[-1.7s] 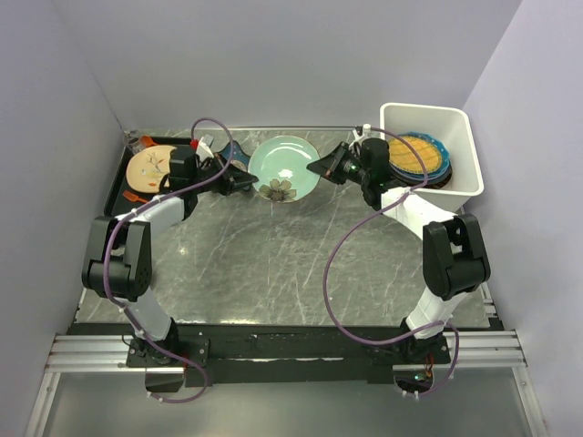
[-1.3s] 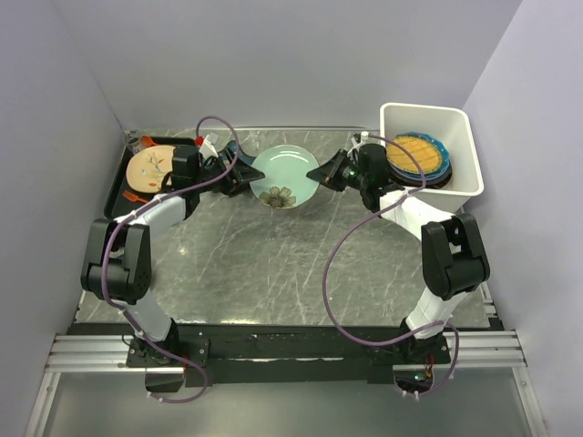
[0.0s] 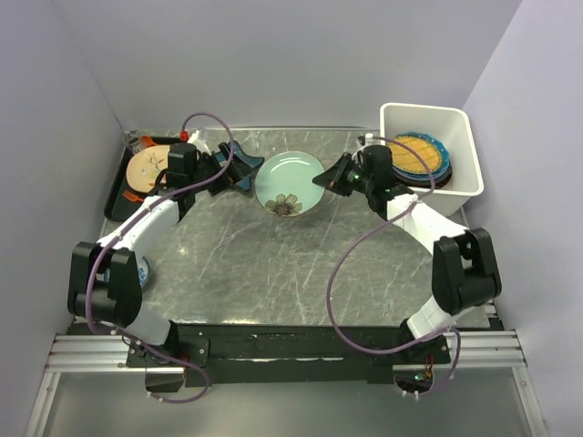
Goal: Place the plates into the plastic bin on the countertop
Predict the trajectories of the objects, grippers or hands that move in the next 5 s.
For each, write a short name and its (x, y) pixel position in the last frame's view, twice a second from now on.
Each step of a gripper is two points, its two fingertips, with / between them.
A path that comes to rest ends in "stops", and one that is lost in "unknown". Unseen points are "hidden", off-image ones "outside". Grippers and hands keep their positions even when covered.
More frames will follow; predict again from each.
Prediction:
mint green flower plate: (291, 184) (319, 177) (342, 167) (373, 151) (402, 140) (415, 140) (418, 142) (422, 146) (421, 154) stops
robot's left gripper: (234, 182)/(254, 170) (242, 187)/(262, 176) (244, 190)/(264, 180) (242, 187)/(262, 176) (241, 190)/(262, 179) (241, 190)/(262, 180) (242, 189)/(263, 179) (243, 191)/(265, 181) (243, 192)/(265, 182) (242, 191)/(264, 181) (232, 191)/(256, 180)
robot's right gripper: (315, 180)/(316, 180) (348, 175)/(349, 175) (367, 172)/(367, 172) (400, 154)/(400, 154) (426, 147)/(426, 148) (438, 152)/(438, 152) (437, 151)/(437, 152) (443, 161)/(443, 162) (440, 163)/(441, 166) (435, 156)/(441, 171) (441, 150)/(451, 170)

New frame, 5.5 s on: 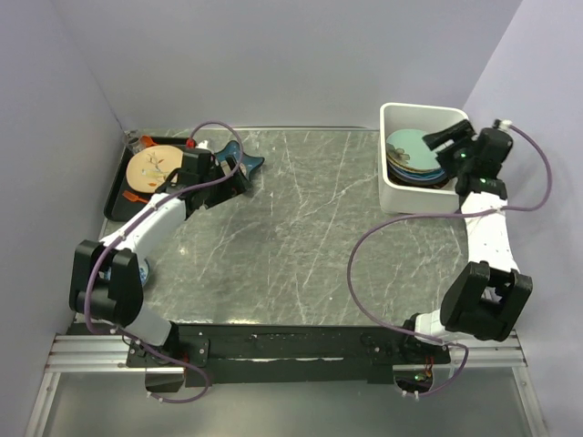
blue star-shaped plate: (232, 168) (232, 168) (232, 168) (232, 168) (233, 169) (235, 170) (237, 175) (242, 183) (246, 182) (252, 180) (261, 180)
robot's left gripper: (226, 198)/(251, 186) (214, 202)/(236, 186) (207, 205)/(227, 187) (206, 206)/(225, 189) (209, 198)/(222, 180) (213, 185)/(214, 183) (214, 190)/(215, 188) (217, 196)/(218, 194) (219, 190)/(220, 189) (222, 186)/(223, 184) (231, 186)/(232, 184)
robot's right gripper: (425, 138)/(437, 156) (362, 137)/(377, 151) (319, 155)/(336, 166) (304, 165)/(321, 174) (301, 169)/(318, 178) (301, 171)/(318, 180) (300, 171)/(318, 181) (298, 173)/(315, 182) (294, 180)/(311, 189) (285, 183)/(303, 191) (282, 190)/(297, 196)

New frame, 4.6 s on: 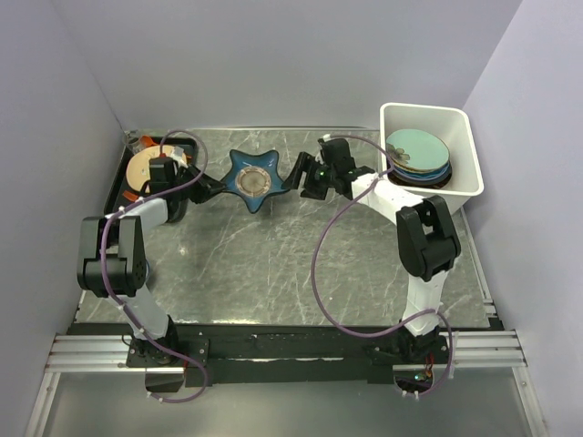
blue star-shaped plate: (253, 179) (264, 180) (262, 181) (272, 185) (276, 183) (285, 176) (306, 162) (337, 144) (369, 137) (393, 134) (417, 134)
robot's left gripper: (224, 187)/(225, 185) (235, 185)/(236, 183) (228, 183)/(233, 176) (219, 174)/(235, 162) (213, 173)/(231, 161) (215, 174)/(233, 161) (216, 174)/(234, 162) (219, 177)/(237, 165) (224, 180)/(242, 168) (229, 184)/(247, 172) (231, 183)/(249, 172)
robot's right gripper: (282, 187)/(300, 195) (284, 191)/(292, 195) (281, 194)/(284, 195) (289, 199)/(292, 200) (292, 198)/(295, 200) (301, 188)/(304, 189) (321, 178)/(324, 180) (351, 161)/(354, 163) (379, 156)/(382, 159) (401, 154)/(404, 156) (426, 155)/(428, 158)

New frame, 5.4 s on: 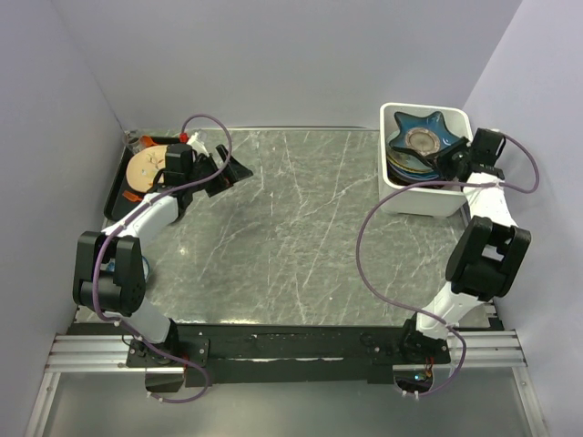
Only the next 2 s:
robot's left gripper: (233, 184)/(251, 173) (233, 184)/(252, 173) (232, 185)/(251, 174) (225, 180)/(246, 170) (210, 177)/(235, 167)
robot's right gripper: (428, 158)/(430, 161) (425, 161)/(428, 167) (423, 153)/(432, 170) (419, 141)/(435, 164) (382, 140)/(407, 156)

